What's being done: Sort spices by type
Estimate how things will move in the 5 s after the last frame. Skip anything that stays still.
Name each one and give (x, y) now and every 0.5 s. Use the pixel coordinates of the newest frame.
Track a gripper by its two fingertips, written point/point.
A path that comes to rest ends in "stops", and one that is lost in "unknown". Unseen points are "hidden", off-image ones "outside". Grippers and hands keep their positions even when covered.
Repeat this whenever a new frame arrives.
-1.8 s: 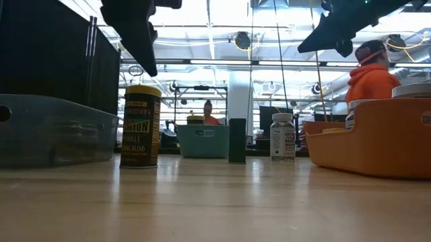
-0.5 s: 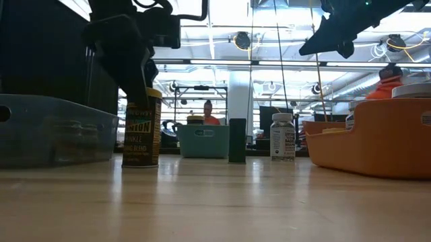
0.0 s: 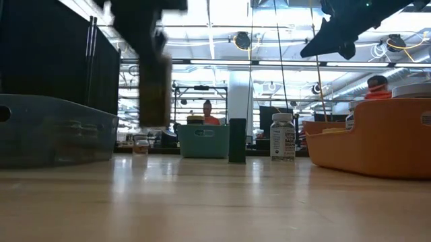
onion seasoning can with yellow lid: (155, 91) (200, 48) (205, 81) (207, 93) (209, 106) (213, 118) (216, 132) (213, 137) stops
robot's left gripper: (166, 84)/(161, 80) (200, 43)/(201, 40) (205, 74)/(206, 74) (214, 74)/(215, 74) (211, 100)/(210, 100) (218, 108)/(218, 109) (219, 123)/(219, 124) (219, 124)/(220, 126) (217, 118)/(219, 121) (223, 78)/(228, 77) (221, 38)/(224, 34)
robot's right gripper: (301, 55)/(301, 55) (302, 57)/(302, 57) (302, 61)/(302, 61) (303, 63)/(303, 63) (306, 67)/(306, 67) (306, 68)/(306, 68) (307, 68)/(307, 68) (307, 68)/(307, 68) (307, 68)/(307, 68) (306, 68)/(306, 68) (297, 48)/(297, 48)

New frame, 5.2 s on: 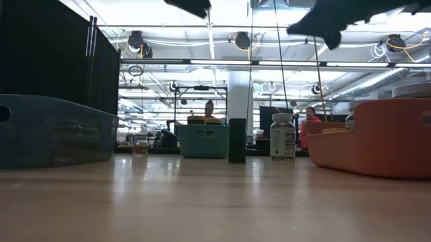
robot's left gripper: (206, 22)/(210, 15) (164, 16)/(165, 12) (150, 17)/(152, 14) (126, 6)/outside (133, 11)/outside (140, 20)/(139, 10) (154, 55)/(155, 53) (132, 84)/(132, 84) (47, 84)/(42, 70) outside (40, 48)/(22, 20)
robot's right gripper: (287, 30)/(287, 30) outside outside outside (293, 33)/(293, 33) (322, 46)/(322, 46) (323, 46)/(323, 46) (312, 47)/(312, 47) (299, 46)/(299, 46) (297, 45)/(297, 45) outside

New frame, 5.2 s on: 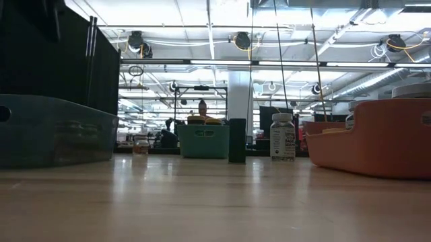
spice bottle with blue and pink label: hidden hidden hidden hidden hidden hidden hidden hidden (307, 24) (304, 58) (325, 92)
robot's left gripper: (59, 49)/(46, 26) (75, 48)/(65, 29) (86, 46)/(78, 31) (91, 45)/(84, 31) (92, 45)/(84, 32) (92, 45)/(85, 32) (94, 44)/(89, 32) (100, 43)/(93, 32) (107, 40)/(103, 31) stops
robot's right gripper: outside outside outside outside outside outside outside outside outside/(292, 6) (287, 45)/(294, 50) (324, 89)/(334, 91)

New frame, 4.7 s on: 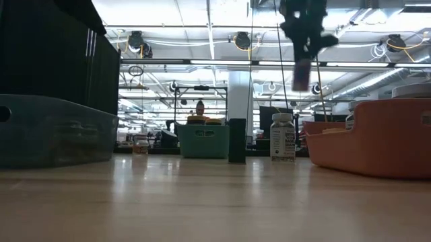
spice bottle with blue and pink label: (302, 72) (339, 105) (340, 113) hidden hidden hidden hidden hidden hidden hidden hidden
robot's left gripper: (107, 40)/(103, 32) (107, 40)/(103, 32) (108, 39)/(105, 32) (109, 39)/(105, 31) (109, 39)/(106, 31) (109, 38)/(106, 31) (109, 38)/(106, 31) (110, 38)/(108, 30) (116, 33)/(115, 26) stops
robot's right gripper: (298, 61)/(307, 65) (333, 94)/(343, 96) (334, 99)/(344, 101) (333, 106)/(343, 107) (334, 125)/(344, 126) (332, 129)/(347, 131) (330, 116)/(343, 118) (314, 69)/(326, 73) (301, 41)/(311, 48) (270, 74)/(281, 78) (274, 103)/(285, 103)

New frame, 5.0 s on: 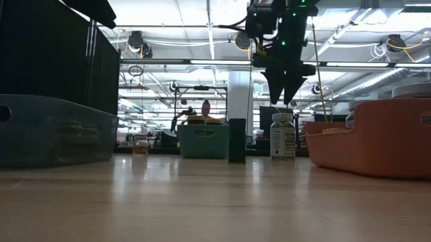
bagel seasoning jar with white lid: (283, 137) (283, 137) (283, 137) (283, 137) (282, 117) (314, 73) (355, 68) (366, 110) (368, 127) stops
robot's left gripper: (117, 33)/(117, 26) (117, 33)/(117, 26) (117, 33)/(117, 26) (117, 33)/(117, 26) (117, 32)/(118, 26) (119, 31)/(118, 25) (119, 30)/(119, 24) (120, 30)/(120, 23) (120, 30)/(120, 23) (120, 30)/(121, 23) (122, 27)/(123, 19)
robot's right gripper: (274, 103)/(285, 103) (275, 106)/(285, 107) (275, 114)/(284, 116) (275, 126)/(285, 128) (276, 120)/(284, 122) (321, 53)/(312, 61) (365, 44)/(345, 54) (375, 89)/(353, 94) (378, 110)/(354, 113) (382, 106)/(348, 110) (343, 34)/(323, 49)

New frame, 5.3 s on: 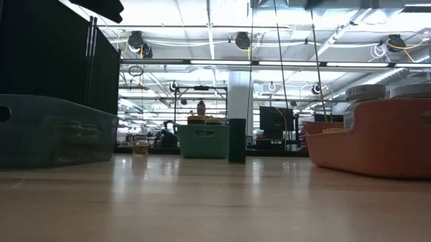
small glass jar with orange label: (140, 145) (140, 145) (140, 145) (140, 145) (140, 145) (140, 145) (140, 145) (140, 145) (139, 145) (138, 123) (137, 102)
robot's left gripper: (123, 27)/(124, 18) (125, 27)/(126, 17) (136, 39)/(143, 31) (147, 86)/(155, 84) (143, 101)/(149, 100) (137, 121)/(146, 121) (138, 131)/(147, 132) (137, 140)/(147, 141) (137, 145)/(146, 148) (139, 146)/(144, 147) (138, 113)/(143, 112)
robot's right gripper: outside/(308, 10) outside (290, 12)/(291, 19) (293, 20)/(295, 25) (292, 25)/(294, 29) (291, 29)/(294, 33) (292, 31)/(294, 34) (292, 32)/(294, 35) stops

